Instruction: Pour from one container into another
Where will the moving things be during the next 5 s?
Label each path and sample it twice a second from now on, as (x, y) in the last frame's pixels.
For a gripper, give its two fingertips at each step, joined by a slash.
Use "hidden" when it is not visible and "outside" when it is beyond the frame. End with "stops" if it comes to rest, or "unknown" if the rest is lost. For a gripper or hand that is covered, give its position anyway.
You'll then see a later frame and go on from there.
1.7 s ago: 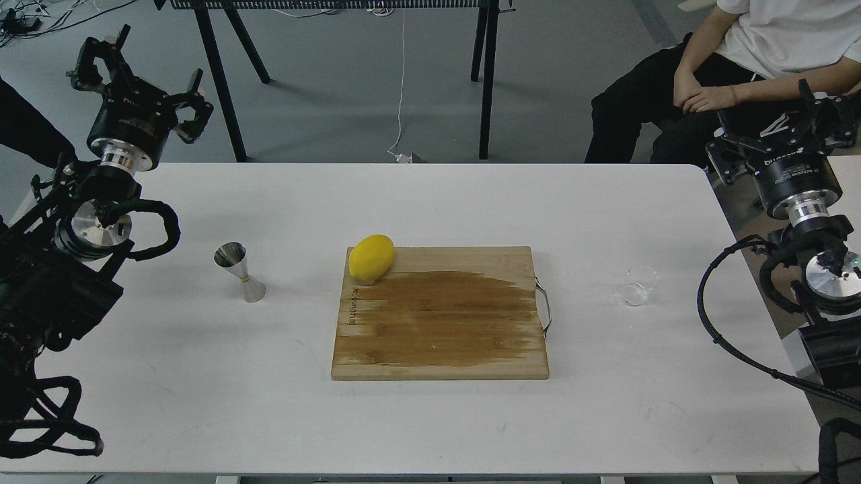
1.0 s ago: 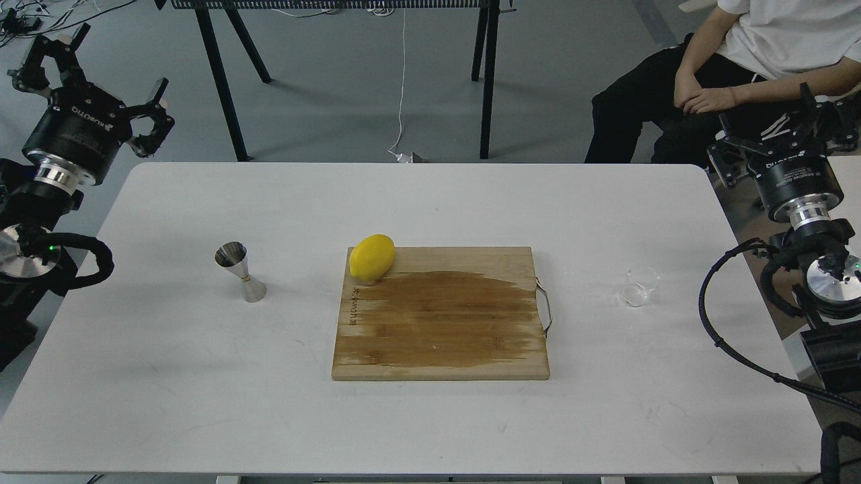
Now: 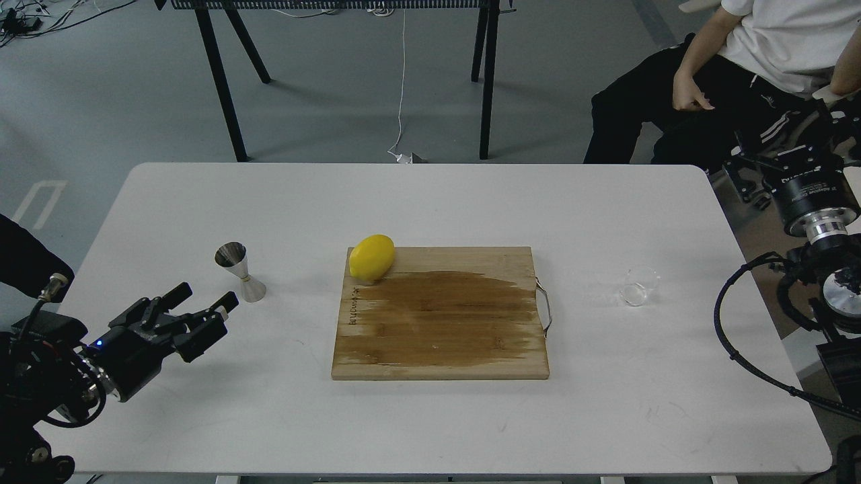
steel jigger: (241, 272) (241, 272) (241, 272) (245, 257) (256, 220) (275, 186) (412, 208) (460, 259) (460, 265) (459, 270) (459, 276)
robot's left gripper: (234, 292)/(192, 283) (232, 307)/(187, 292) (262, 289)/(221, 277) (258, 276)/(235, 271) (255, 269)/(249, 267) (293, 181)/(287, 179) (452, 227)/(448, 223) (472, 271)/(467, 266) (472, 273)/(463, 264) (474, 283)/(462, 270) (480, 291)/(454, 261)
robot's right gripper: (820, 101)/(744, 128) (824, 104)/(748, 131) (825, 103)/(749, 130) (825, 104)/(748, 131) (826, 104)/(749, 131) (832, 104)/(755, 131) (851, 116)/(772, 142) stops

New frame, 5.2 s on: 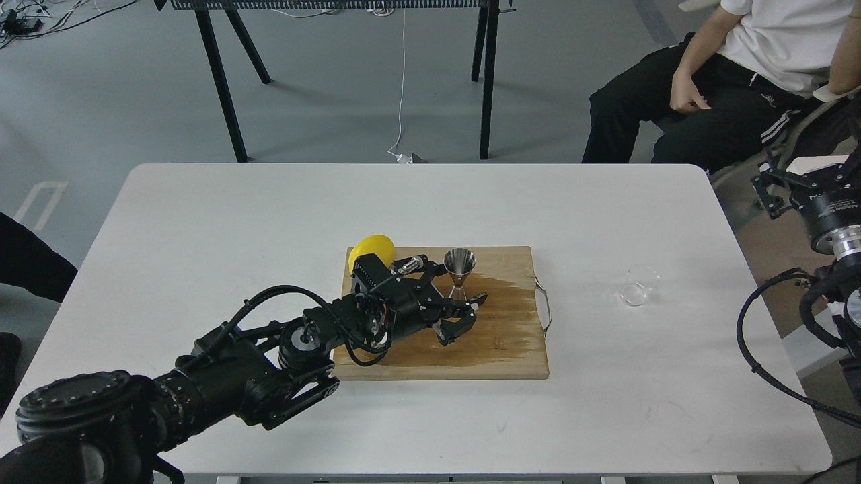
small clear glass cup: (638, 286) (638, 286) (638, 286) (638, 286) (638, 286) (638, 286) (638, 286) (638, 286) (636, 286) (630, 283) (609, 239)
robot's left gripper: (484, 299)/(456, 266) (423, 305)/(395, 269) (366, 260)/(335, 225) (265, 81)/(264, 120) (163, 68)/(215, 113) (101, 59)/(170, 95) (107, 60)/(174, 97) (105, 60)/(173, 96) (103, 58)/(170, 95) (99, 59)/(167, 96) (91, 56)/(160, 93)
robot's right gripper: (852, 121)/(774, 145) (853, 121)/(774, 146) outside/(789, 143) outside/(788, 190) (822, 227)/(748, 241) (748, 266)/(685, 276) (715, 282)/(658, 289) (672, 288)/(624, 295) (654, 280)/(623, 284) (632, 280)/(616, 282) (622, 236)/(606, 240)

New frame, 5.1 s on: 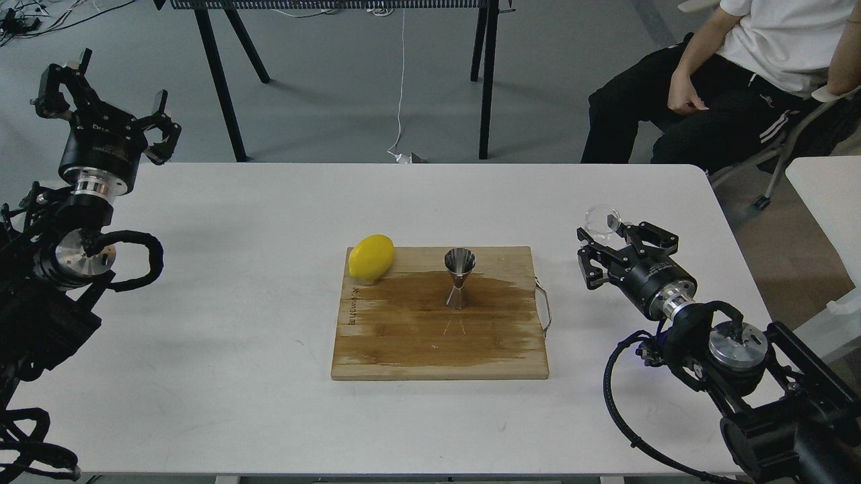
small clear glass cup: (603, 226) (509, 211) (485, 228) (481, 225) (478, 224) (474, 230) (471, 234) (471, 235) (471, 230) stops
robot's left gripper: (89, 55)/(158, 93) (77, 53)/(148, 90) (78, 53)/(149, 91) (76, 54)/(147, 91) (75, 54)/(146, 91) (75, 54)/(146, 91) (76, 55)/(146, 92) (75, 55)/(146, 92) (75, 57)/(146, 94) stops
robot's right gripper: (606, 220)/(590, 227) (513, 197)/(501, 211) (485, 214)/(478, 230) (476, 206)/(470, 222) (484, 203)/(479, 219) (472, 213)/(470, 229) (472, 211)/(471, 227) (472, 214)/(473, 229) (472, 207)/(474, 221) (470, 206)/(472, 220) (463, 211)/(467, 224)

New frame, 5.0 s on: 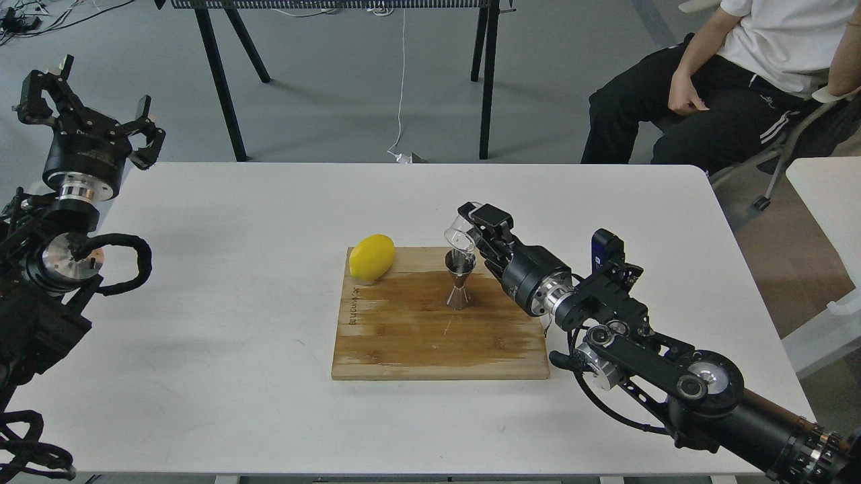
small clear glass cup: (464, 229) (462, 225) (461, 221) (465, 219) (506, 211) (559, 227) (620, 262) (633, 272) (644, 284) stops
robot's right gripper: (463, 211)/(466, 224) (460, 212)/(465, 223) (452, 208)/(458, 218) (449, 208)/(456, 216) (493, 184)/(494, 198) (580, 217)/(569, 231) (629, 258)/(614, 263) (644, 269)/(626, 273) (652, 276)/(627, 281) (648, 275)/(631, 278) (657, 274)/(625, 280)

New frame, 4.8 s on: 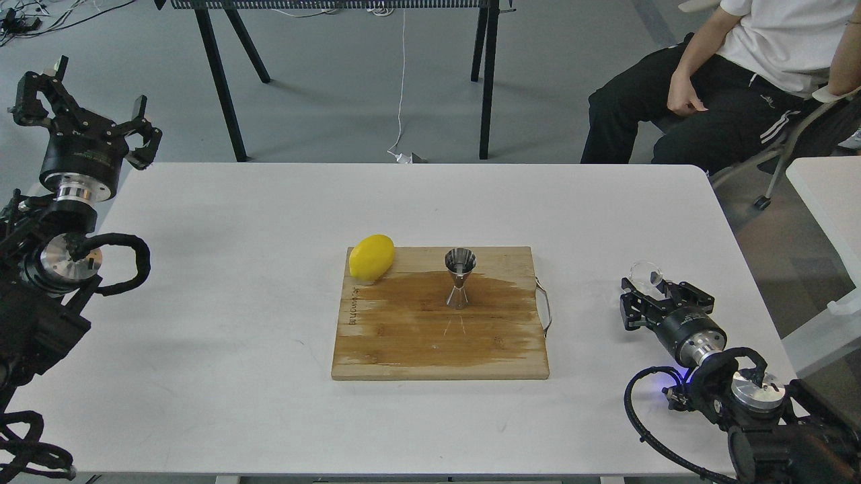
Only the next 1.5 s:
robot's right gripper: (654, 274)/(627, 279) (664, 275)/(622, 283) (667, 237)/(617, 250) (702, 118)/(643, 144)

